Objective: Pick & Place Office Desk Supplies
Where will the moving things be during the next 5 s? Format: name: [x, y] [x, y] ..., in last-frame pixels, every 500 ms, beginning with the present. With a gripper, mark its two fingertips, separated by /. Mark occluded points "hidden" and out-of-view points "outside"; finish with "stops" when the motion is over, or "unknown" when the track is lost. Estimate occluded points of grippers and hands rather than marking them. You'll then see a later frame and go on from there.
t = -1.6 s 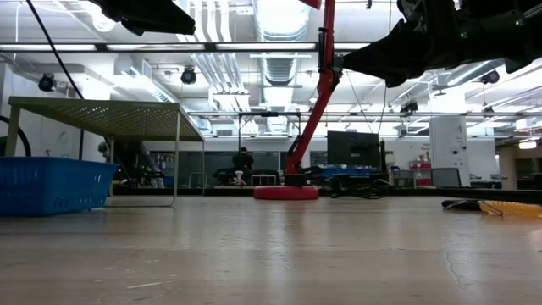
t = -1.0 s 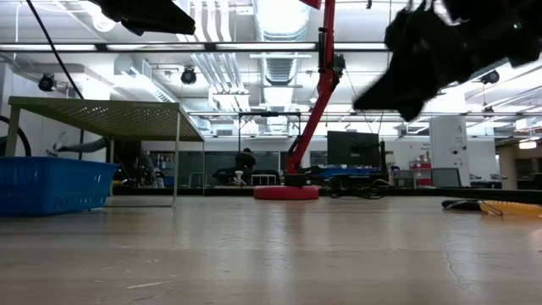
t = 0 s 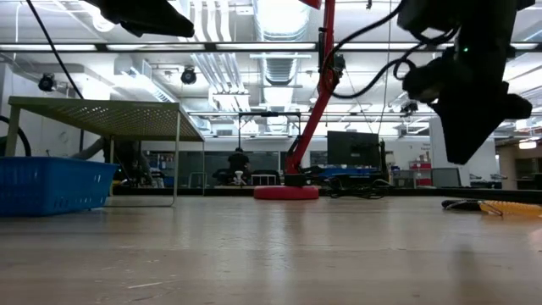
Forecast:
black coiled keychain: [464, 205] [464, 205] [464, 205] [462, 205] [444, 199] [387, 163] [297, 116] [226, 114] [175, 136] [142, 174] [130, 192]
robot's left gripper: [193, 32]/[192, 28] [193, 34]/[191, 30] [193, 34]/[191, 30] [192, 35]/[190, 31] [192, 35]/[190, 31] [192, 35]/[190, 31] [191, 37]/[189, 33] [191, 37]/[189, 34] [191, 37]/[189, 34] [189, 41]/[187, 39] [188, 44]/[185, 41]
robot's right gripper: [453, 163]/[458, 164] [446, 179]/[455, 180] [439, 201]/[454, 199] [442, 212]/[449, 211] [437, 208]/[438, 208] [381, 165]/[382, 165] [277, 84]/[278, 85] [215, 91]/[216, 92] [152, 122]/[153, 123] [114, 154]/[115, 154] [113, 172]/[115, 173]

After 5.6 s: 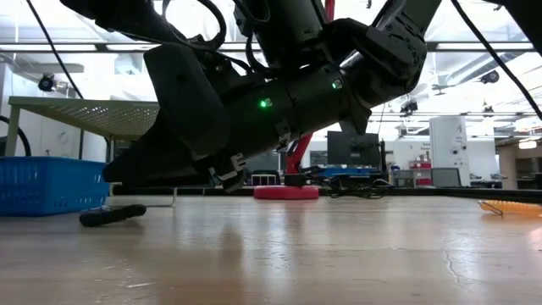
robot's left gripper: [188, 44]/[185, 42] [188, 44]/[185, 42] [187, 45]/[185, 43] [185, 49]/[182, 48] [183, 52]/[180, 52] [183, 53]/[179, 54] [182, 54]/[179, 54] [166, 54]/[161, 48] [151, 87]/[142, 80] [146, 137]/[135, 136] [138, 199]/[124, 206]
robot's right gripper: [107, 174]/[122, 180] [120, 147]/[138, 158] [246, 90]/[249, 101] [328, 97]/[327, 106] stops

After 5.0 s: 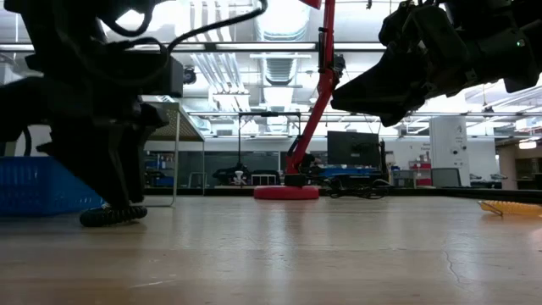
black coiled keychain: [113, 215] [113, 216] [120, 214] [131, 196] [139, 112] hidden hidden hidden hidden hidden hidden
robot's left gripper: [138, 199]/[124, 206] [132, 211]/[116, 217] [129, 214]/[126, 215] [140, 198]/[139, 199] [144, 97]/[144, 97] [80, 106]/[81, 106] [15, 170]/[17, 170] [9, 175]/[20, 175] [6, 174]/[25, 175] [85, 127]/[95, 123] [207, 34]/[209, 25]

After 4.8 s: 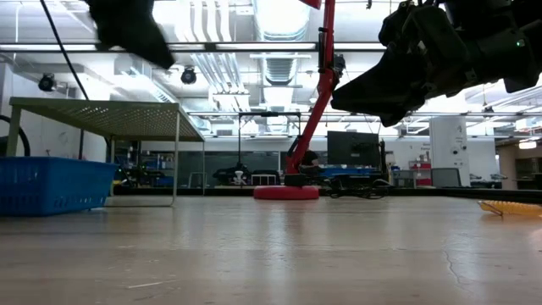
robot's left gripper: [169, 69]/[174, 63] [220, 10]/outside outside outside [166, 12]/outside [165, 17]/[152, 0] [163, 23]/[150, 5] [163, 23]/[151, 6] [163, 24]/[150, 7] [163, 26]/[150, 9] [159, 37]/[146, 21]
robot's right gripper: [331, 99]/[330, 105] [331, 98]/[330, 106] [331, 99]/[330, 105] [331, 98]/[330, 105] [328, 88]/[328, 98] [315, 63]/[314, 73] [301, 31]/[301, 43] [301, 32]/[301, 43] [288, 11]/[289, 26] [349, 88]/[357, 96] [419, 141]/[441, 146]

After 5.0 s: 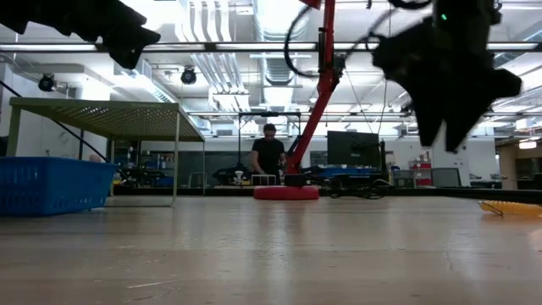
orange coiled keychain: [512, 208] [512, 208] [513, 208] [514, 208] [502, 197] [407, 134] [308, 43] [274, 8] [231, 25] [158, 62] [107, 83]
robot's left gripper: [158, 38]/[145, 22] [148, 61]/[134, 47] [142, 73]/[127, 60] [141, 73]/[127, 60] [141, 73]/[127, 60] [141, 73]/[127, 61] [141, 74]/[127, 61] [141, 74]/[127, 61] [140, 76]/[125, 64] stops
robot's right gripper: [425, 146]/[447, 151] [475, 190]/[502, 192] [489, 219]/[513, 219] [499, 220]/[510, 220] [494, 217]/[496, 217] [393, 136]/[394, 137] [278, 18]/[279, 20] outside outside [144, 50]/[146, 51] [91, 64]/[93, 64]

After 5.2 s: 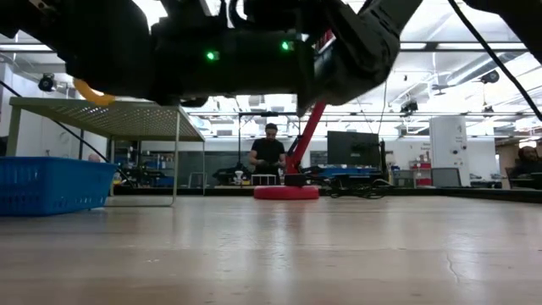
orange coiled keychain: [95, 86] [86, 101] hidden hidden hidden hidden hidden hidden hidden hidden hidden
robot's right gripper: [75, 67]/[78, 68] [68, 76]/[71, 77] [36, 98]/[38, 98] [20, 137]/[23, 138] [27, 148]/[31, 148] [20, 147]/[36, 148] [19, 146]/[35, 148] [18, 135]/[34, 137] [22, 128]/[40, 125] [11, 111]/[36, 108] [23, 92]/[44, 90]

